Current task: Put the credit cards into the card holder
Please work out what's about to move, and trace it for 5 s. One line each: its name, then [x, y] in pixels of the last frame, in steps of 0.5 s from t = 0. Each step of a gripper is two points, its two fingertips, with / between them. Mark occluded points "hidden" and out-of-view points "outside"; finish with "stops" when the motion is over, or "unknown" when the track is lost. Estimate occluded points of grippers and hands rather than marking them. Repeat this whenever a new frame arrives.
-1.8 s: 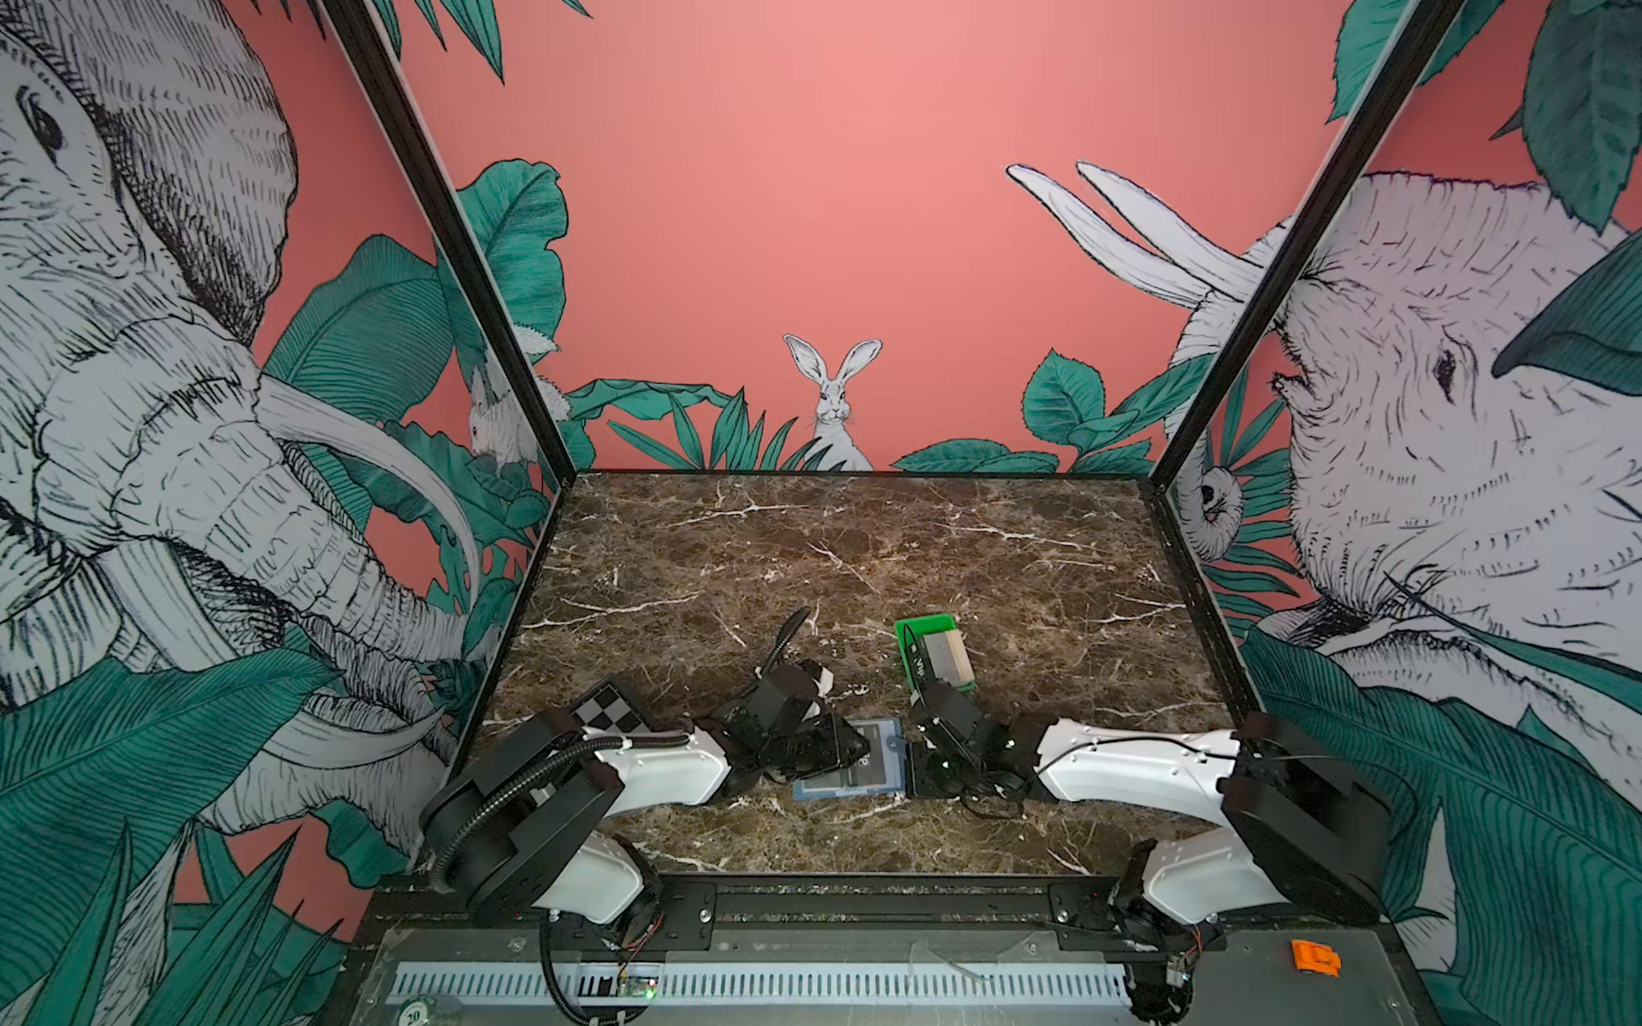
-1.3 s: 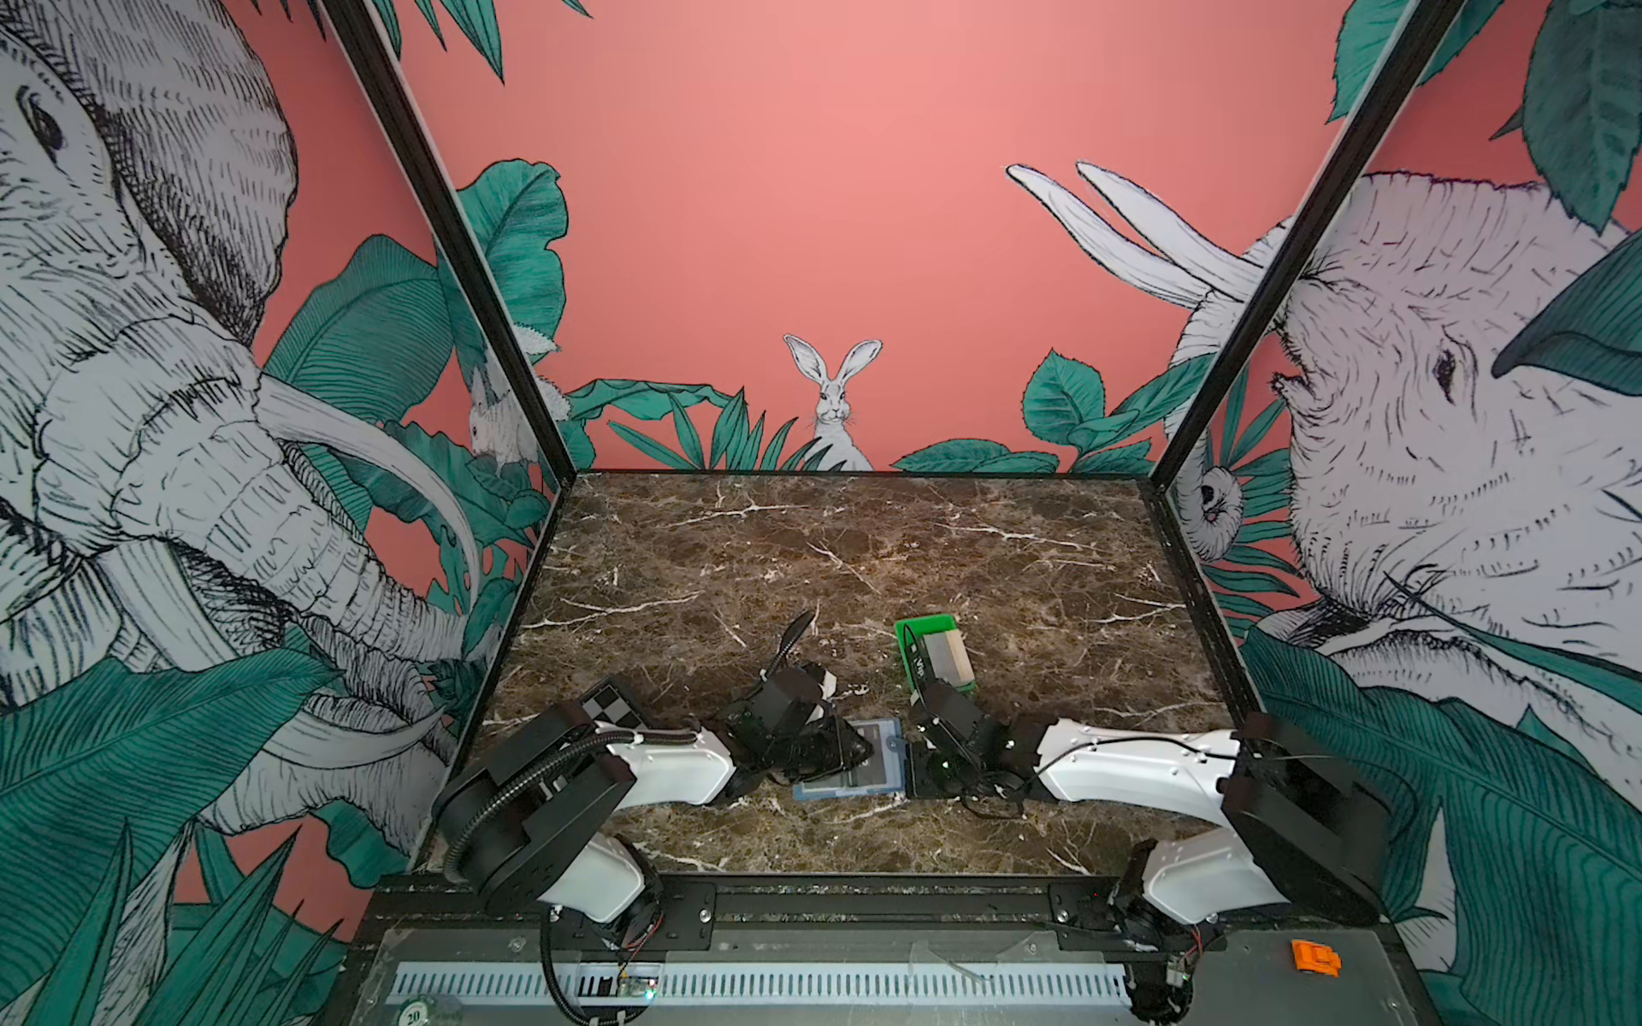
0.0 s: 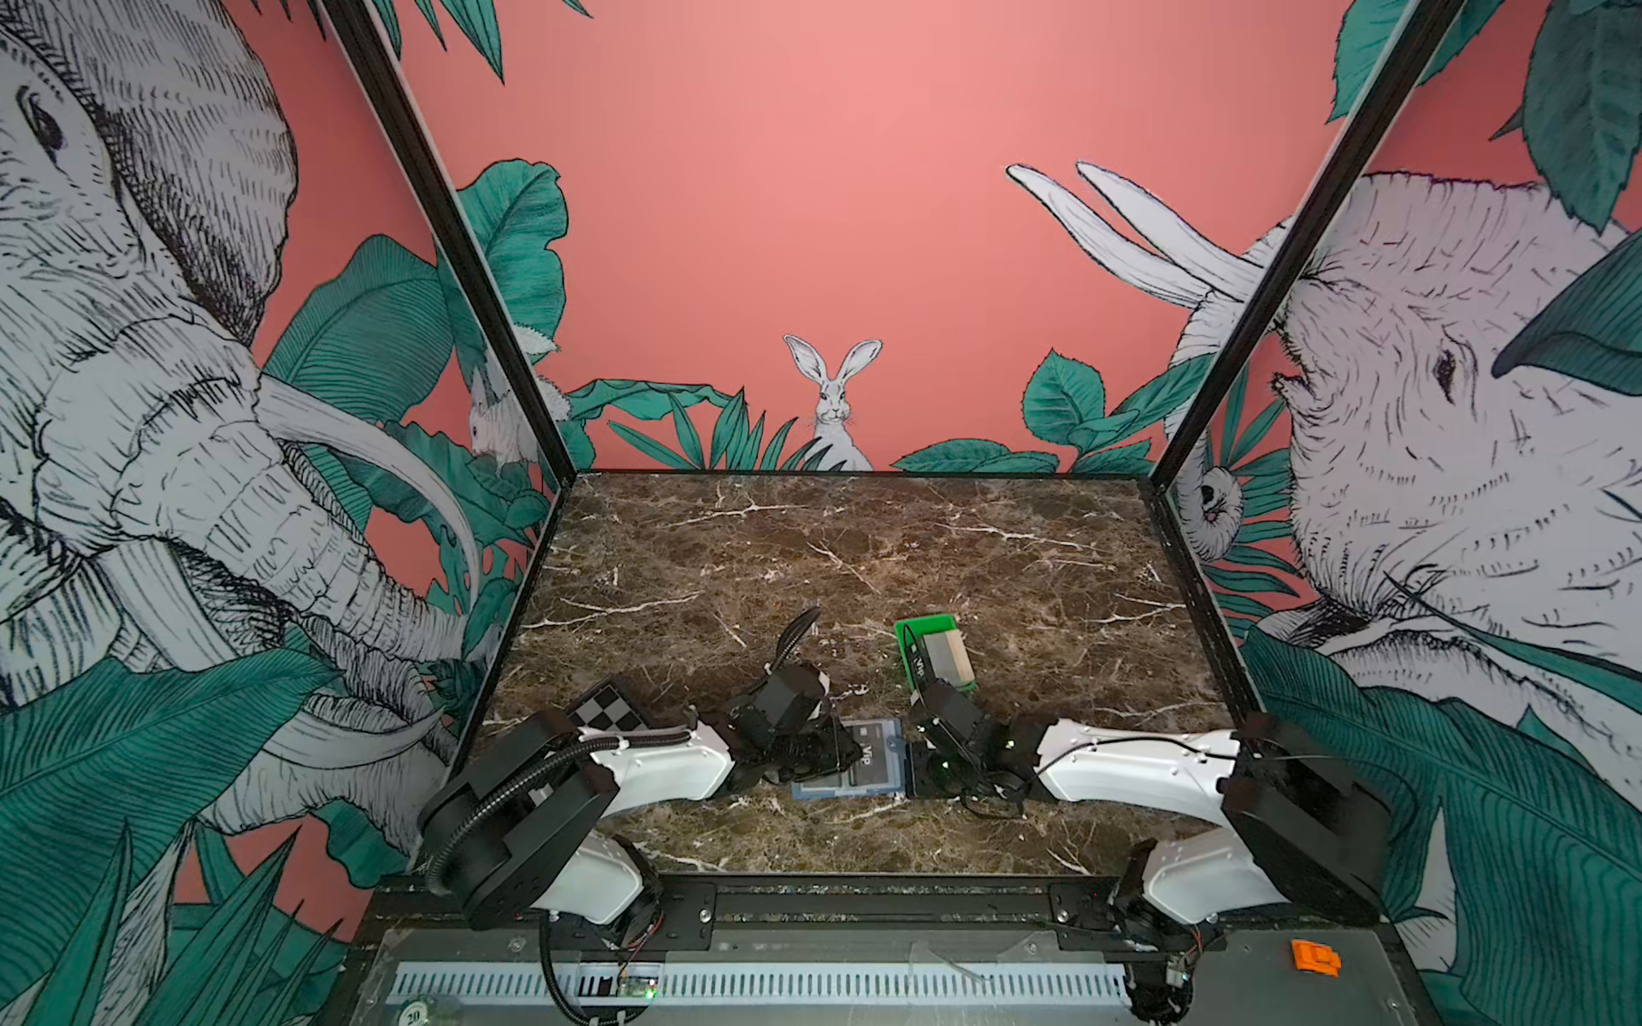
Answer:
blue card holder: [849, 759] [849, 759] [849, 759] [849, 759] [849, 759] [851, 758] [853, 755] [856, 751] [862, 747] [872, 745] [880, 744]
robot's left gripper: [853, 758]/[866, 754] [865, 752]/[877, 747] [857, 751]/[870, 747] [825, 743]/[840, 736] [801, 767]/[823, 757] [802, 768]/[826, 760] [804, 767]/[828, 759] [815, 763]/[838, 755] [825, 752]/[846, 744] [854, 747]/[875, 741] [874, 753]/[893, 748]

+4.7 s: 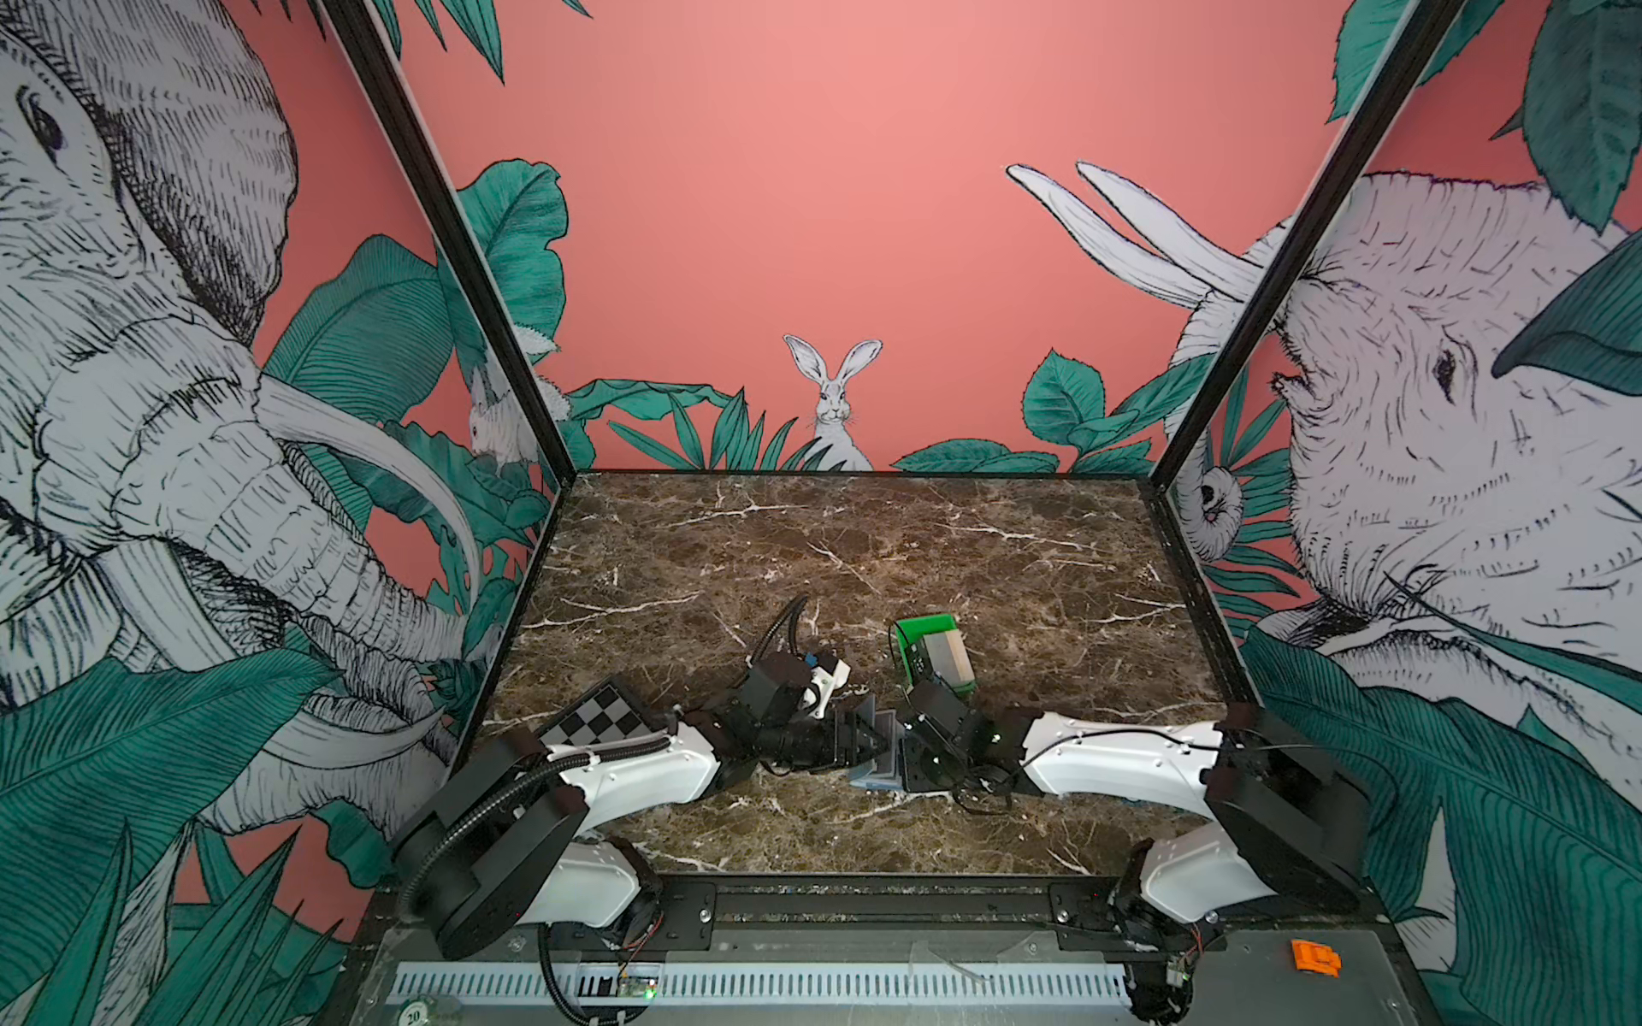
robot's right gripper: [901, 769]/[913, 768] [905, 754]/[922, 755] [922, 738]/[940, 741] [918, 731]/[933, 733] [922, 729]/[930, 730] [924, 731]/[928, 732] [915, 729]/[917, 729] [893, 735]/[895, 734] [886, 738]/[888, 738] stops

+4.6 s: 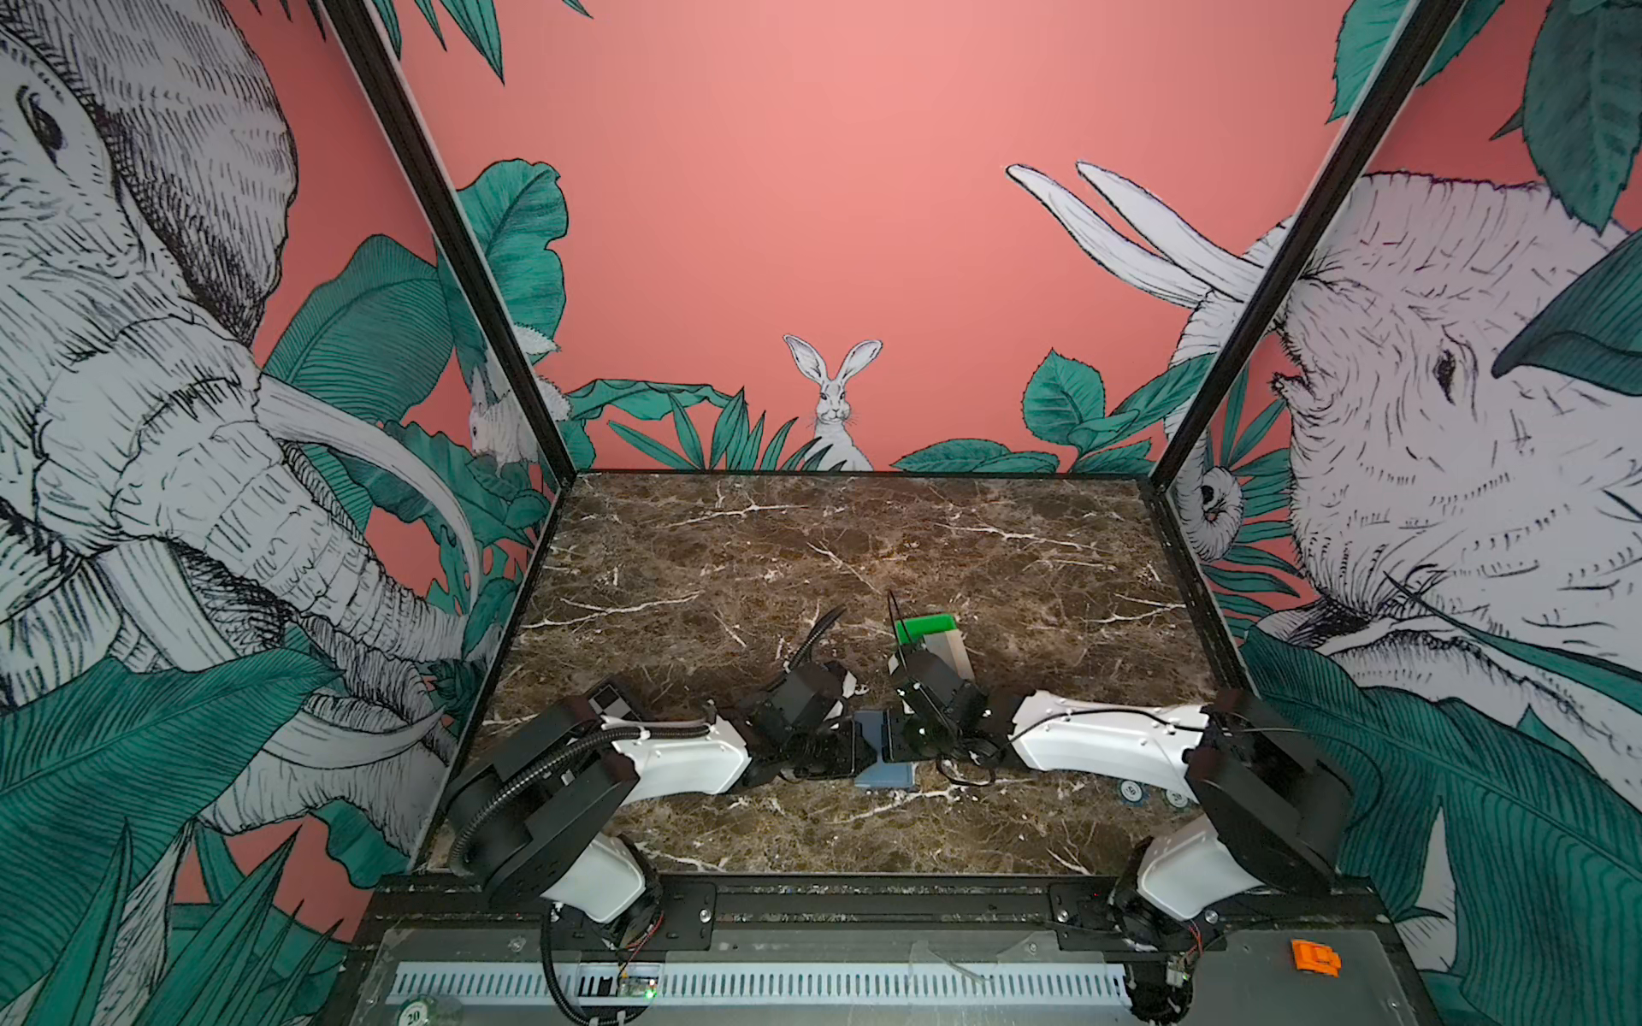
robot's left gripper: [876, 761]/[881, 760] [875, 761]/[881, 760] [875, 761]/[881, 760] [875, 761]/[881, 760] [876, 761]/[881, 760] [876, 761]/[881, 760] [877, 762]/[883, 761] [852, 707]/[891, 706] [733, 646]/[788, 634] [646, 629]/[707, 618] [618, 634]/[680, 628]
robot's right gripper: [881, 739]/[883, 739] [882, 741]/[884, 741] [881, 741]/[883, 741] [881, 742]/[883, 742] [882, 744]/[884, 744] [881, 743]/[883, 743] [874, 737]/[891, 737] [908, 699]/[965, 694] [983, 648]/[1048, 647] [1079, 623]/[1145, 640] [1097, 636]/[1164, 654]

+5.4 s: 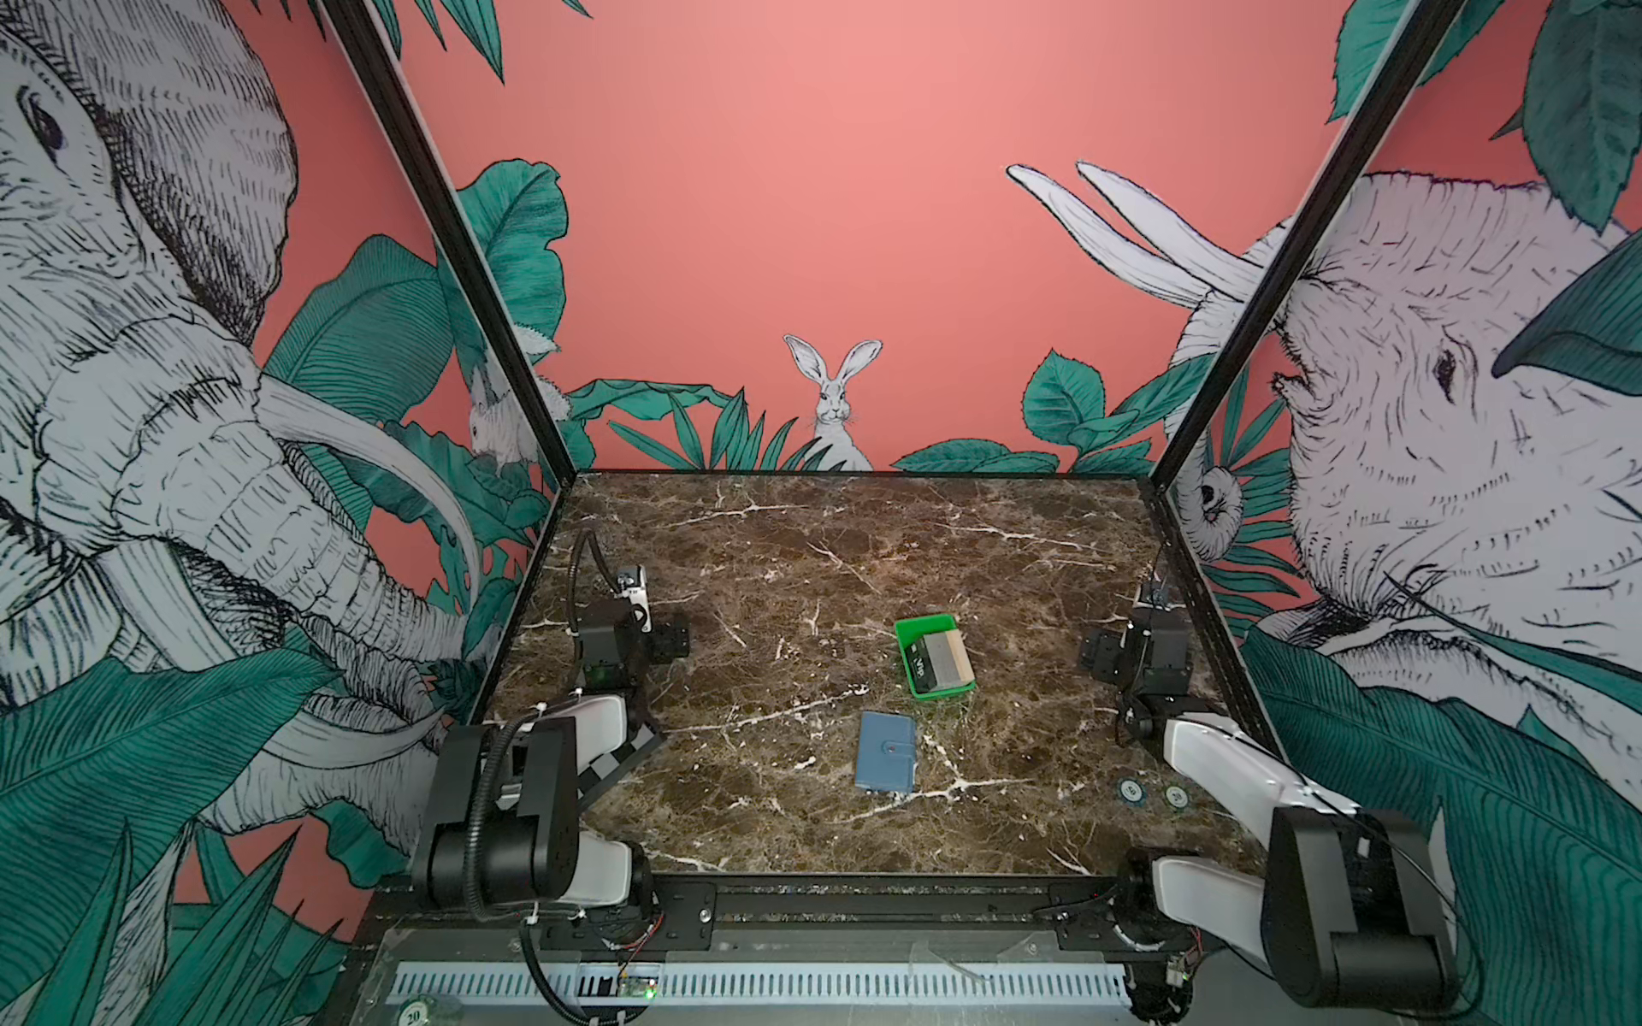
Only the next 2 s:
robot's right gripper: [1097, 633]/[1163, 649] [1093, 623]/[1159, 637] [1076, 613]/[1139, 622] [1066, 614]/[1128, 620] [1046, 611]/[1106, 609]

